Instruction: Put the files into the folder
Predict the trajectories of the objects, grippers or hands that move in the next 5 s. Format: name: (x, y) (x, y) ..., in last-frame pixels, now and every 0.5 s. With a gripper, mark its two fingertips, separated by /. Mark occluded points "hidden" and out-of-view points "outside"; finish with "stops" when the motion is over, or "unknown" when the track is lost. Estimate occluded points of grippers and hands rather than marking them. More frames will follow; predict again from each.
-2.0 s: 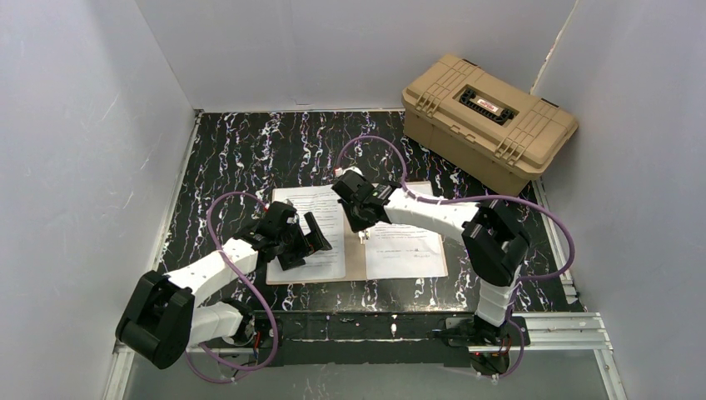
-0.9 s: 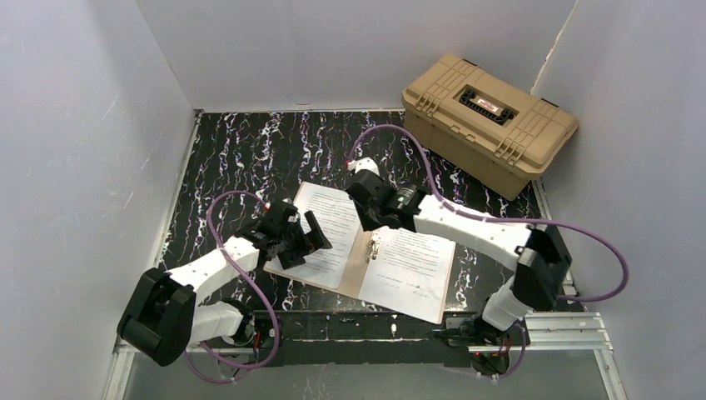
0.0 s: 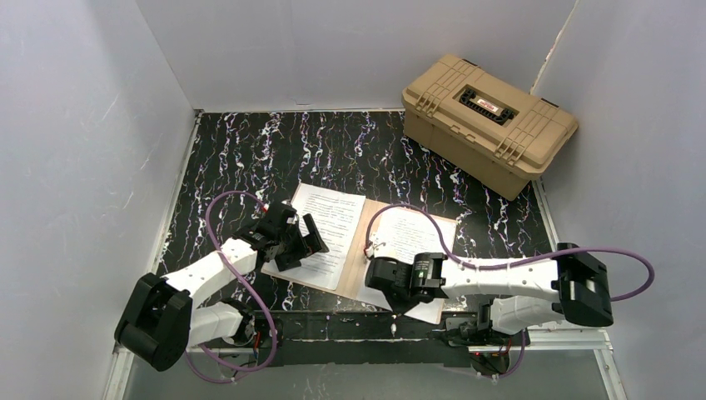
tan folder with metal clip: (363, 251) (363, 251) (363, 251) (358, 242) (353, 235) (346, 228) (339, 223) stops
printed sheet in clear sleeve: (316, 236) (316, 236) (316, 236) (311, 234) (306, 232) (299, 230) (293, 232) stops
printed sheet with signature: (411, 263) (411, 263) (411, 263) (406, 248) (401, 235) (392, 223) (382, 211) stops
robot's left gripper: (300, 262)/(326, 248) (299, 263)/(325, 249) (298, 263)/(325, 249) (298, 263)/(325, 249) (298, 263)/(325, 249) (298, 263)/(326, 250) (303, 266)/(331, 254) (297, 250)/(328, 242) (278, 262)/(311, 256) (279, 267)/(311, 262) (280, 268)/(311, 263)
robot's right gripper: (397, 307)/(397, 307) (403, 320)/(403, 320) (404, 316)/(404, 316) (411, 291)/(411, 291) (413, 284)/(413, 284) (410, 267)/(410, 267) (408, 249)/(408, 249) (400, 230)/(400, 230) (368, 202)/(368, 202) (341, 205)/(343, 204) (339, 215)/(342, 213)

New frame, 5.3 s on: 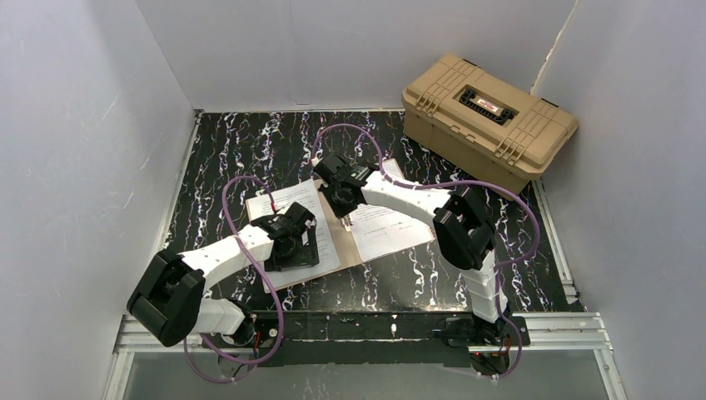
tan folder with metal clip: (339, 223) (339, 223) (348, 237) (357, 254) (358, 254) (363, 253) (363, 253) (362, 251) (359, 245) (355, 236) (347, 226)
printed sheet in clear sleeve: (293, 233) (293, 233) (299, 237) (307, 241) (308, 241) (314, 240) (314, 240) (314, 239) (313, 238) (309, 235) (303, 234)
printed sheet with signature: (382, 211) (383, 211) (394, 234) (405, 264) (406, 264) (410, 262) (410, 262) (410, 259) (408, 249) (404, 234) (392, 215)
robot's right gripper: (339, 215)/(341, 214) (341, 215)/(341, 215) (354, 228)/(354, 228) (364, 240)/(364, 240) (356, 218)/(356, 218) (377, 283)/(379, 282) (403, 314)/(403, 314) (406, 316)/(406, 316) (409, 306)/(409, 306) (414, 279)/(414, 279) (409, 255)/(409, 255)

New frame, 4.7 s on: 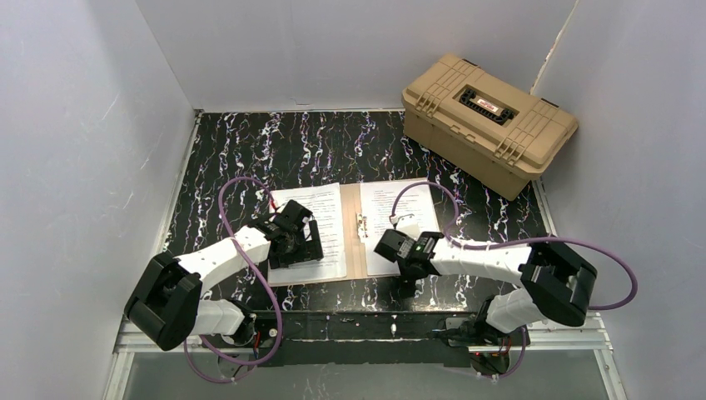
tan folder with metal clip: (353, 231) (343, 223) (340, 221) (340, 221) (340, 221) (341, 223) (350, 228) (355, 232) stops
printed sheet with signature: (400, 228) (387, 207) (383, 201) (383, 201) (383, 201) (386, 203) (395, 211) (400, 218) stops
robot's left gripper: (289, 265)/(319, 258) (293, 267)/(323, 261) (288, 250)/(321, 246) (288, 264)/(321, 262) stops
robot's right gripper: (413, 272)/(413, 272) (405, 244)/(405, 244) (390, 216)/(390, 216) (358, 202)/(361, 201) (343, 206)/(347, 204) (346, 213)/(347, 212) (354, 222)/(354, 222) (360, 231)/(360, 231) (364, 234)/(364, 234) stops

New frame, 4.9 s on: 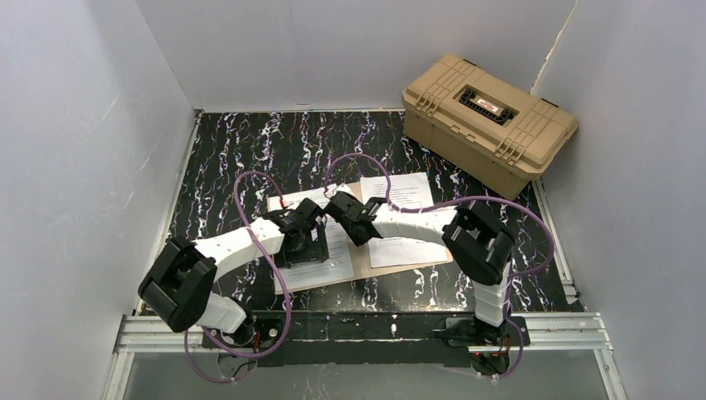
tan folder with metal clip: (357, 233) (357, 233) (357, 233) (357, 233) (357, 233) (357, 233) (354, 232) (367, 225) (377, 216) (382, 207) (381, 207)
printed sheet in clear sleeve: (310, 238) (310, 238) (310, 238) (310, 238) (310, 238) (310, 238) (311, 243) (321, 237) (330, 225) (335, 215) (335, 213)
printed sheet with signature: (402, 220) (402, 220) (402, 220) (402, 220) (402, 220) (401, 220) (400, 214) (412, 204) (425, 196) (433, 190) (432, 189)
robot's left gripper: (290, 265)/(321, 260) (291, 265)/(322, 260) (291, 265)/(322, 260) (294, 264)/(326, 259) (291, 255)/(324, 249) (288, 255)/(321, 249) (285, 253)/(319, 248) (284, 254)/(315, 244) (290, 258)/(316, 245) (300, 258)/(320, 243) (315, 250)/(320, 244)
robot's right gripper: (364, 238)/(364, 238) (360, 241)/(360, 241) (350, 234)/(350, 234) (359, 217)/(364, 215) (357, 222)/(363, 220) (359, 223)/(362, 222) (362, 221)/(362, 221) (371, 212)/(371, 212) (383, 199)/(383, 199) (392, 189)/(392, 189) (393, 189)/(393, 189)

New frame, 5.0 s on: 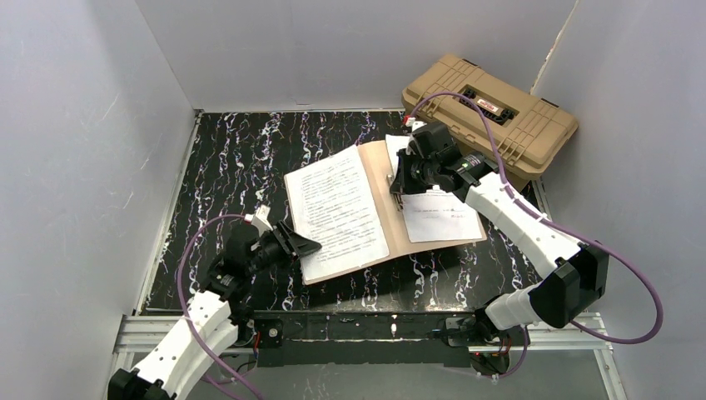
tan folder with metal clip: (381, 207) (378, 218) (365, 232) (352, 237) (341, 244) (336, 246) (336, 245) (346, 247) (350, 250) (351, 254) (353, 257)
printed sheet in clear sleeve: (335, 213) (334, 219) (319, 224) (306, 223) (296, 227) (292, 230) (293, 230) (306, 230) hidden hidden hidden
printed sheet with signature: (432, 189) (431, 212) (411, 238) (392, 247) (376, 254) (369, 256) (368, 255) (363, 255) (358, 256) stops
robot's left gripper: (315, 250)/(320, 244) (310, 243)/(311, 242) (295, 243)/(296, 243) (282, 236)/(284, 235) (280, 241)/(281, 240) (277, 241)/(278, 241) (278, 239)/(279, 239) (292, 231)/(310, 228) (345, 242)/(363, 242) (366, 250)/(386, 249) (363, 251)/(386, 252)
robot's right gripper: (393, 189)/(393, 189) (394, 208)/(394, 208) (370, 228)/(378, 227) (368, 217)/(388, 214) (357, 217)/(375, 216) (380, 224)/(404, 223) (390, 253)/(415, 253) (381, 252)/(403, 254) (378, 252)/(399, 254) (410, 241)/(435, 243) (421, 230)/(450, 231)

